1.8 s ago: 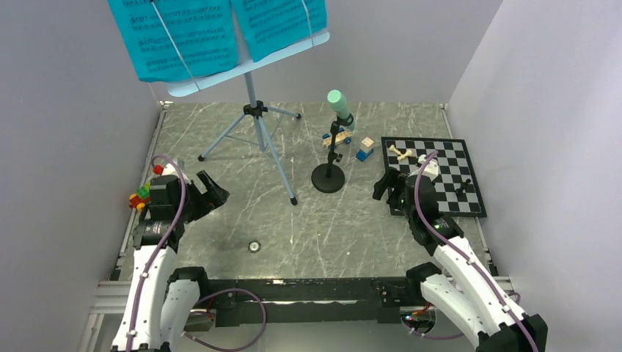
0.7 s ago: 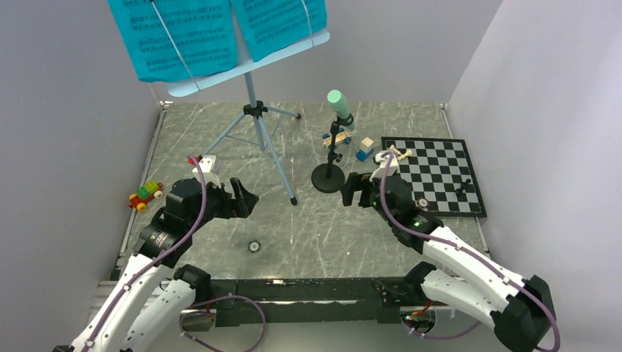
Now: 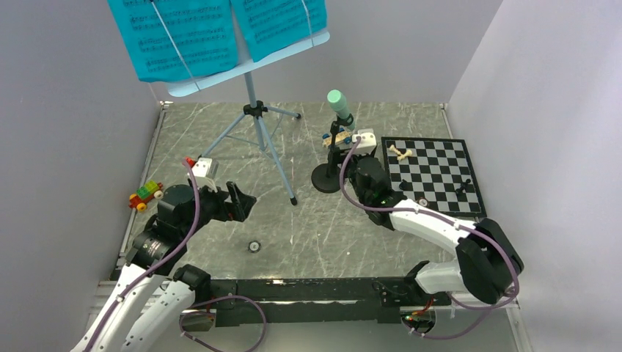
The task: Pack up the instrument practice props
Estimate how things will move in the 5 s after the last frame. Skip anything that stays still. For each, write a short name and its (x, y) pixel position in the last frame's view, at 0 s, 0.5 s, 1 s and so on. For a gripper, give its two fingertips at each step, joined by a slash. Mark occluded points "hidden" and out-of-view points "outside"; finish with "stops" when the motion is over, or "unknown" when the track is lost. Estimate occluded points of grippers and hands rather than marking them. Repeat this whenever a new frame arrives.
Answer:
mint green toy microphone: (341, 108) (341, 108) (339, 111) (337, 115) (321, 143) (303, 164) (299, 169) (297, 174) stops
black round-base microphone stand: (332, 160) (332, 160) (336, 163) (339, 165) (322, 197) (306, 216) (299, 221) stops
robot's left gripper: (229, 194)/(255, 198) (227, 196)/(253, 201) (229, 198)/(251, 202) (229, 199)/(250, 203) (224, 195)/(250, 201) (223, 194)/(249, 200) (220, 195)/(246, 198) (221, 196)/(247, 198) (246, 195)/(266, 207) (277, 206)/(293, 229) (281, 197)/(299, 212)
robot's right gripper: (330, 153)/(353, 149) (328, 145)/(344, 142) (331, 140)/(336, 139) (332, 148)/(336, 147) (319, 175)/(322, 173) (293, 205)/(295, 202) (292, 204)/(295, 202) (288, 210)/(311, 194) (321, 212)/(346, 201) (330, 205)/(354, 201) (331, 208)/(355, 203)

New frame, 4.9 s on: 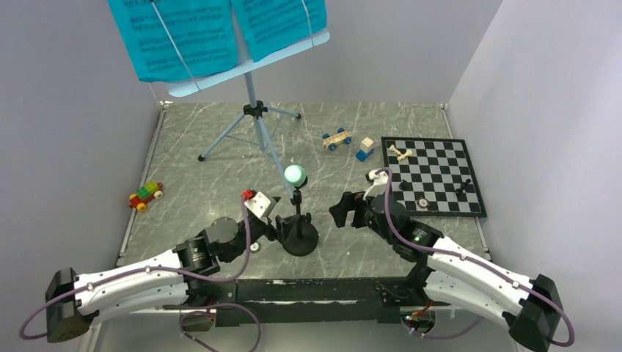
robot's left gripper: (281, 198)/(299, 214) (292, 197)/(305, 209) (302, 202)/(302, 202) (299, 200)/(300, 201) (308, 203)/(309, 204) (309, 204)/(309, 205) (302, 185)/(306, 202) (300, 196)/(308, 212) (298, 190)/(307, 200) (304, 196)/(306, 198) (308, 200)/(309, 202)
robot's right gripper: (331, 208)/(355, 203) (332, 208)/(355, 203) (328, 214)/(350, 206) (325, 214)/(347, 204) (327, 215)/(348, 203) (328, 215)/(349, 203) (328, 218)/(350, 206) (322, 219)/(341, 209) (318, 219)/(337, 210) (313, 218)/(328, 210) (308, 217)/(319, 212)

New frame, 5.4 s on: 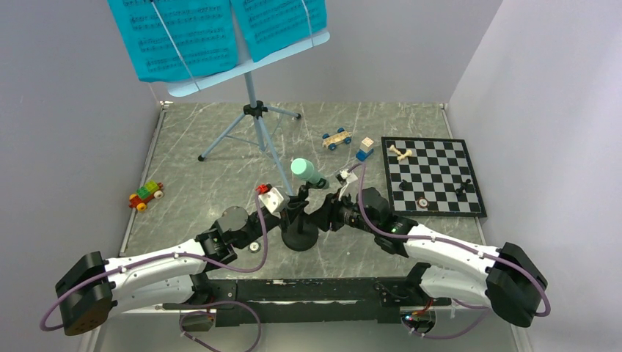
mint green toy microphone: (308, 173) (305, 171) (306, 173) (305, 173) (301, 169) (297, 167) stops
robot's left gripper: (306, 198)/(308, 200) (302, 195)/(304, 197) (303, 196)/(305, 198) (303, 196)/(304, 198) (300, 193)/(302, 195) stops
robot's right gripper: (307, 217)/(313, 213) (304, 214)/(305, 213) (305, 215)/(306, 215) (305, 216)/(305, 215) (307, 227)/(328, 210) (307, 212)/(323, 209) (300, 211)/(310, 213) (298, 211)/(302, 214) (299, 209)/(302, 212) stops

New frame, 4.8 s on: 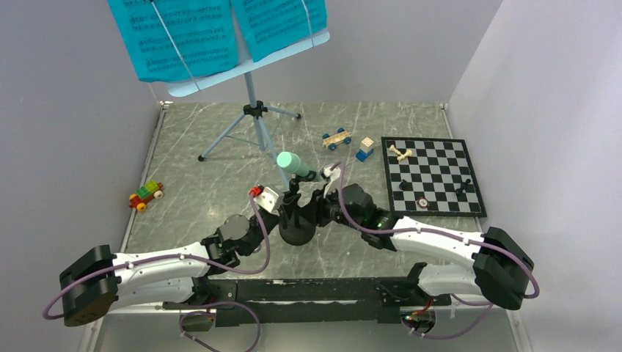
robot's right gripper: (298, 211)/(302, 209) (301, 212)/(305, 209) (305, 213)/(306, 212) (303, 215)/(303, 215) (310, 216)/(323, 203) (319, 210)/(342, 196) (307, 209)/(320, 208) (298, 215)/(306, 216) (295, 212)/(298, 213) (294, 212)/(298, 211) (293, 212)/(299, 207)

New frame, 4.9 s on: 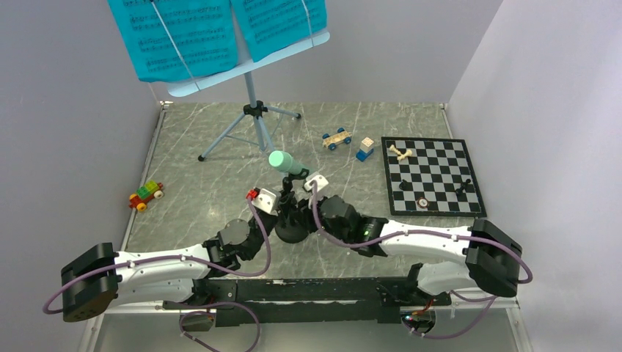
mint green toy microphone: (288, 164) (288, 168) (294, 171) (298, 175) (299, 175) (300, 173) (302, 172) (304, 174) (304, 178) (305, 183) (304, 184)
robot's left gripper: (291, 190)/(294, 191) (292, 190)/(294, 192) (296, 193)/(298, 194) (300, 197)/(302, 199) (292, 197)/(307, 206) (280, 188)/(303, 204) (292, 181)/(305, 189) (301, 185)/(306, 189) (297, 196)/(302, 199) stops
robot's right gripper: (293, 212)/(299, 208) (299, 209)/(304, 204) (304, 211)/(313, 204) (316, 215)/(337, 203) (326, 215)/(347, 206) (330, 210)/(351, 203) (326, 214)/(346, 207) (326, 214)/(345, 205) (316, 203)/(340, 184) (303, 201)/(323, 177) (299, 189)/(318, 168)

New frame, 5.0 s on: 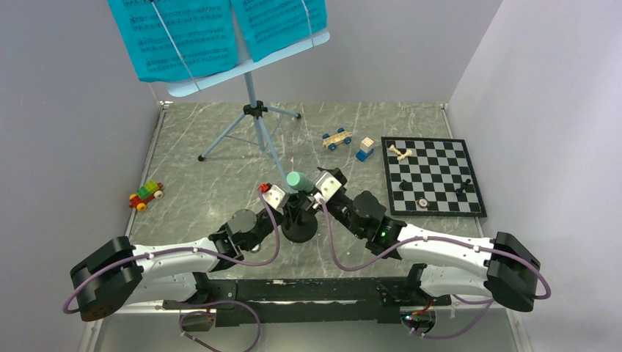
mint green toy microphone: (304, 184) (302, 181) (302, 173) (311, 174) (321, 175) (322, 178) (299, 179) (285, 181) (233, 175) (200, 184) (194, 183)
robot's left gripper: (302, 197)/(306, 200) (302, 196)/(306, 200) (302, 196)/(307, 199) (303, 197)/(308, 200) (284, 197)/(306, 213) (277, 191)/(292, 219) (295, 198)/(304, 231) (294, 206)/(298, 216) (241, 199)/(249, 201) (208, 203)/(216, 198) (199, 191)/(206, 185)
robot's right gripper: (298, 188)/(316, 167) (296, 182)/(303, 172) (299, 177)/(308, 167) (335, 145)/(348, 140) (341, 160)/(353, 155) (308, 174)/(317, 167) (278, 188)/(284, 180) (273, 194)/(280, 180) (287, 196)/(306, 177) (293, 204)/(312, 185) (303, 209)/(324, 190)

